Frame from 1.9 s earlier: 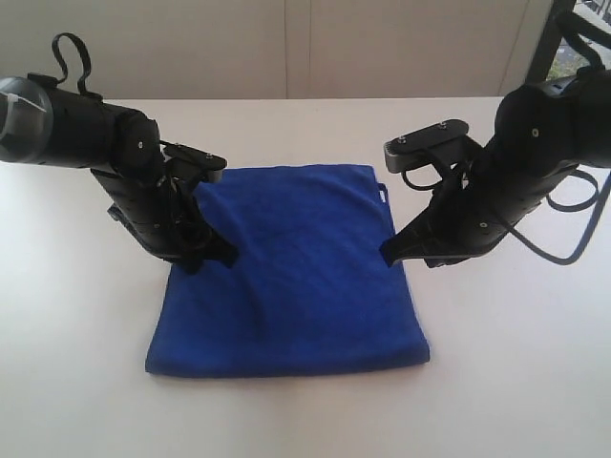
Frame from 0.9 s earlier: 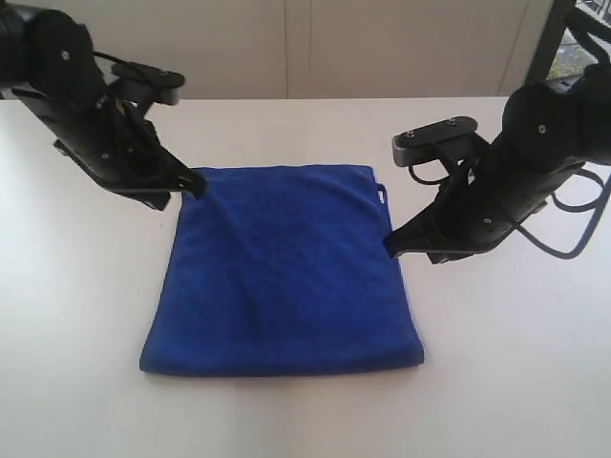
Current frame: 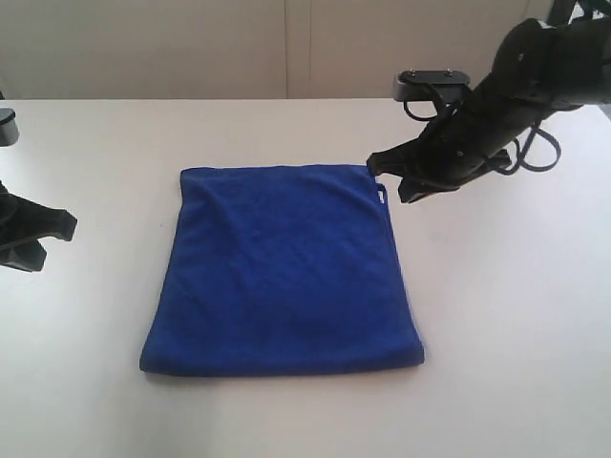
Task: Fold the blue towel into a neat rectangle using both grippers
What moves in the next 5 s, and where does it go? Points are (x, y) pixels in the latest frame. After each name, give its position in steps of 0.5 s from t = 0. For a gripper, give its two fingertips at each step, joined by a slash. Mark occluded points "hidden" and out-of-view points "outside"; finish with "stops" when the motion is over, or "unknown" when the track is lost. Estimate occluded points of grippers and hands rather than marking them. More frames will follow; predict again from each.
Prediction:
robot's right gripper: (402, 196)/(403, 196) (379, 178)/(383, 178) (365, 179)/(379, 180) (366, 186)/(375, 187) (370, 185)/(371, 185) (389, 180)/(390, 180) (387, 194)/(394, 193) (381, 158)/(396, 157) (384, 174)/(385, 174) (384, 170)/(384, 170) (376, 221)/(377, 221)

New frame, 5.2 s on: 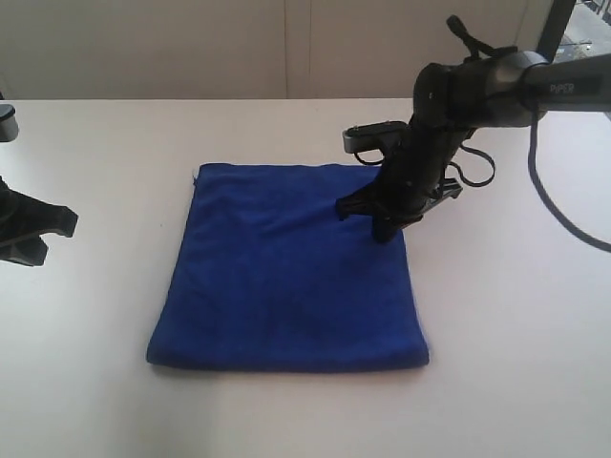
blue towel: (293, 269) (299, 269) (299, 269) (300, 269) (305, 268) stops
robot's left gripper: (32, 255)/(37, 254) (32, 255)/(37, 254) (32, 255)/(37, 254) (32, 255)/(37, 254) (32, 255)/(37, 254) (32, 255)/(37, 254) (34, 248)/(38, 247) (36, 241)/(40, 241) (37, 235)/(41, 235) (108, 247)/(111, 248) (169, 320)/(170, 323)
robot's right gripper: (378, 237)/(378, 237) (386, 219)/(386, 218) (401, 248)/(401, 248) (406, 269)/(406, 269) (420, 265)/(420, 265) (419, 243)/(419, 243) (440, 234)/(440, 234) (470, 241)/(470, 241) (487, 253)/(487, 253) (457, 267)/(457, 267) (425, 303)/(430, 293)

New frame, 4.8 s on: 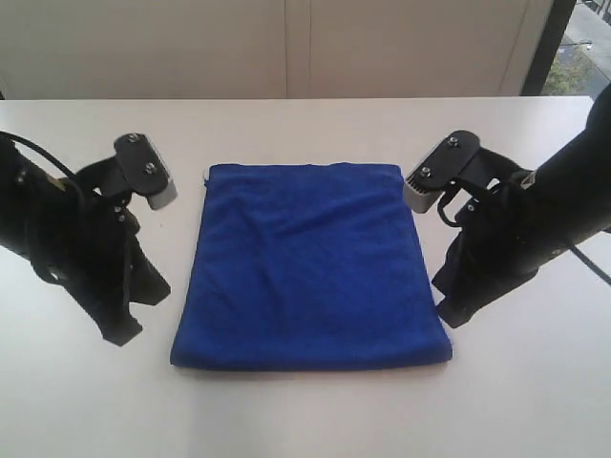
blue towel: (308, 267) (308, 267) (308, 267) (308, 267) (308, 267) (308, 267) (308, 267) (307, 281) (307, 284) (307, 264) (309, 244)
robot's left gripper: (158, 291)/(159, 294) (186, 326)/(189, 350) (192, 355)/(192, 396) (191, 363)/(190, 404) (190, 338)/(189, 381) (190, 353)/(189, 394) (191, 352)/(191, 377) (183, 380)/(183, 385) (176, 370)/(176, 374) (179, 317)/(180, 321) (204, 214)/(206, 218)
robot's right gripper: (441, 286)/(442, 285) (432, 363)/(434, 318) (436, 382)/(434, 333) (436, 390)/(433, 342) (434, 368)/(433, 318) (435, 388)/(433, 340) (435, 380)/(434, 346) (436, 378)/(435, 371) (437, 368)/(437, 362) (438, 312)/(439, 306) (430, 218)/(432, 213)

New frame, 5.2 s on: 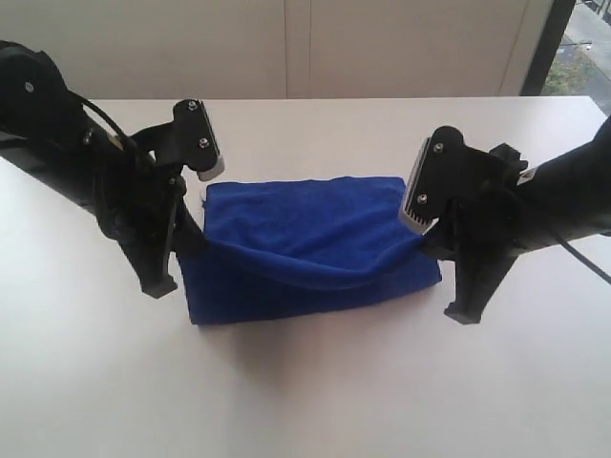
blue towel: (308, 248) (304, 276) (304, 289) (308, 276) (311, 262) (317, 255) (318, 240) (318, 232) (317, 225) (317, 221) (316, 220)
robot's left gripper: (198, 238)/(200, 241) (151, 329)/(152, 333) (157, 351)/(158, 355) (182, 278)/(184, 282) (185, 227)/(187, 230) (209, 194)/(211, 198) (199, 176)/(201, 179) (212, 159)/(214, 162) (208, 158)/(211, 161) (211, 163)/(213, 166) (207, 167)/(210, 169)
robot's right gripper: (427, 245)/(429, 240) (430, 327)/(430, 324) (439, 345)/(439, 342) (443, 293)/(443, 290) (439, 246)/(439, 244) (439, 209)/(440, 207) (436, 186)/(437, 184) (417, 168)/(418, 166) (423, 163)/(424, 161) (411, 166)/(412, 164) (408, 161)/(409, 160)

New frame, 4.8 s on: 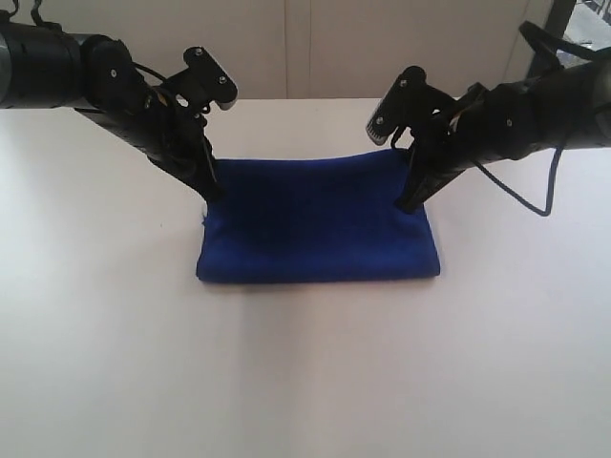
robot's left gripper: (210, 164)/(213, 166) (208, 162)/(210, 165) (199, 153)/(219, 173) (201, 192)/(203, 194) (144, 204)/(147, 204) (173, 235)/(176, 235) (185, 234)/(188, 234) (206, 223)/(208, 223) (214, 216)/(216, 215) (196, 230)/(198, 229) (116, 220)/(119, 219)
robot's right gripper: (410, 160)/(411, 159) (406, 167)/(407, 166) (393, 162)/(411, 138) (413, 172)/(418, 169) (465, 183)/(465, 183) (450, 230)/(450, 230) (437, 252)/(437, 252) (435, 263)/(435, 263) (431, 268)/(431, 268) (437, 263)/(437, 263) (487, 205)/(487, 205)

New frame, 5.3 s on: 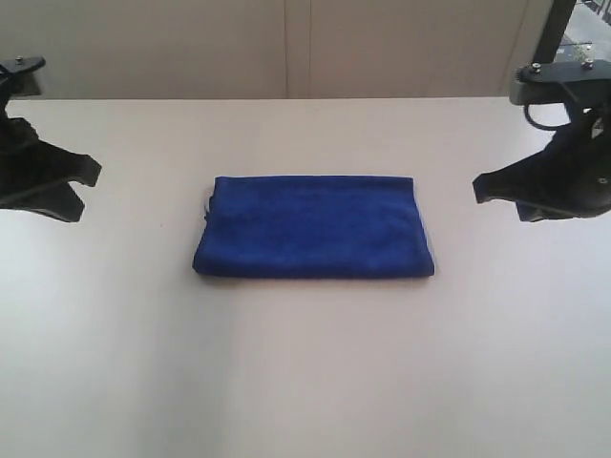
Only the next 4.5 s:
robot's left gripper: (75, 212)/(79, 212) outside outside outside stops
robot's right gripper: (521, 213)/(521, 213) outside outside outside outside outside outside outside stops

